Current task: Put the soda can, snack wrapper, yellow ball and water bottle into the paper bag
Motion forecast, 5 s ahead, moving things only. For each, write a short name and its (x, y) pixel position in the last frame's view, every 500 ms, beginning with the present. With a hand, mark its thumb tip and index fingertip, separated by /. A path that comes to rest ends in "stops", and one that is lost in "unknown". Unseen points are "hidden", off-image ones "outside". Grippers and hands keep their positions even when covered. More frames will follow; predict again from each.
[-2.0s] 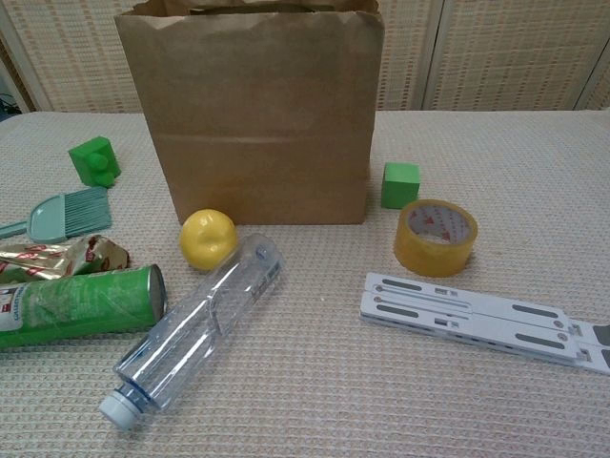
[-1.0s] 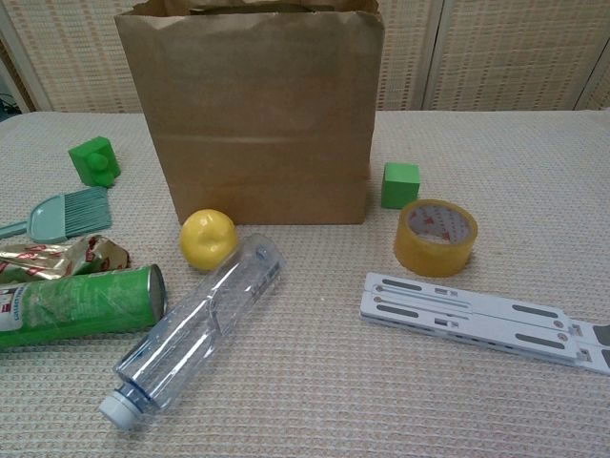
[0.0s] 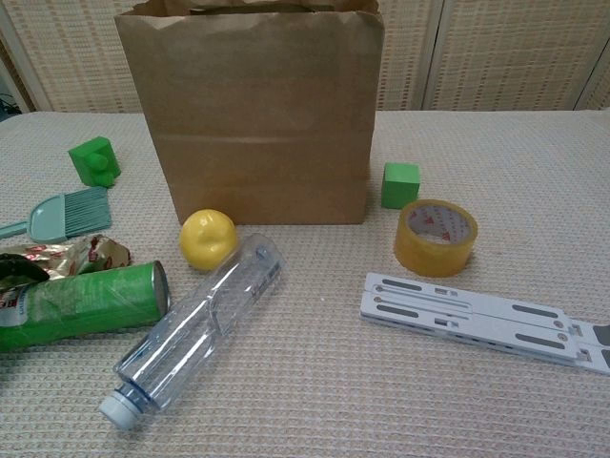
green cylindrical can: (78, 304) (83, 305) (90, 300) (69, 237) (34, 55) (56, 3) (222, 3) (252, 10) hidden hidden hidden
gold and red snack wrapper: (63, 261) (68, 259) (76, 252) stops
five-fingered robot hand: (0, 375)/(48, 277) (31, 368)/(92, 272) (54, 347)/(103, 266) (36, 318)/(75, 241) outside outside outside outside outside outside (0, 212)/(35, 141)

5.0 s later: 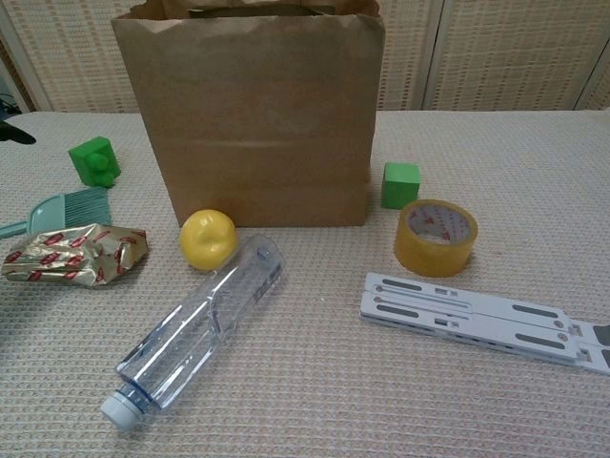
gold and red snack wrapper: (78, 255) (78, 255) (68, 266) (54, 241) hidden hidden (219, 11) hidden hidden hidden hidden
five-fingered robot hand: (0, 212)/(35, 141) (30, 264)/(87, 198) (21, 277)/(58, 229) (14, 252)/(30, 214) outside outside (177, 23)/(200, 11) (178, 22)/(206, 8) (160, 4)/(195, 0) outside outside

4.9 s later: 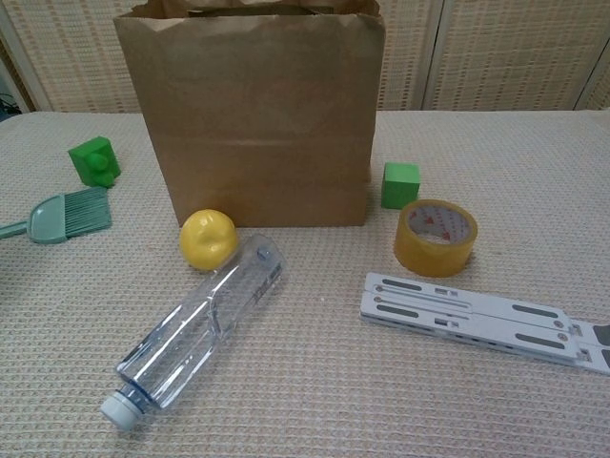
yellow ball: (209, 239) (209, 239) (209, 239) (207, 237) (189, 219) (123, 166) hidden hidden (312, 2) (315, 2) hidden
five-fingered robot hand: outside (74, 221)/(152, 162) (142, 246)/(219, 199) (185, 260)/(256, 225) (176, 247)/(232, 219) (118, 197)/(165, 166) outside outside (316, 18)/(343, 0) (317, 10)/(349, 0) (289, 2)/(326, 0)

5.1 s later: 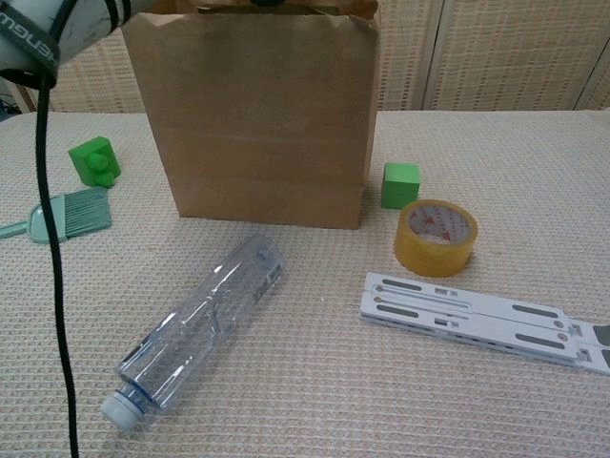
clear plastic water bottle: (197, 328) (197, 328) (197, 328) (197, 328) (199, 332) (203, 339) (206, 341) (208, 341) (156, 271) (71, 91) hidden
five-fingered robot hand: (282, 0)/(319, 0) outside (3, 183)/(94, 119) (61, 287)/(161, 270) (111, 340)/(208, 344) (146, 379)/(238, 394) (168, 378)/(264, 391) (172, 372)/(253, 378) (130, 306)/(192, 298) (19, 147)/(112, 121) outside

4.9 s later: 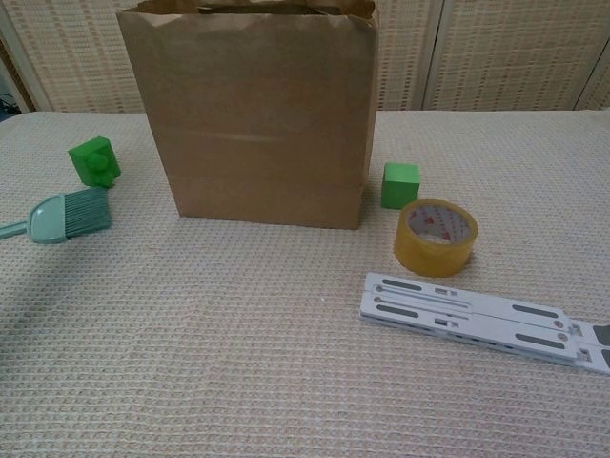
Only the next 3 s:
clear plastic water bottle: hidden hidden (267, 5) (309, 11) hidden hidden hidden
five-fingered robot hand: outside outside (271, 6)/(286, 0) (295, 5)/(329, 0) outside outside outside

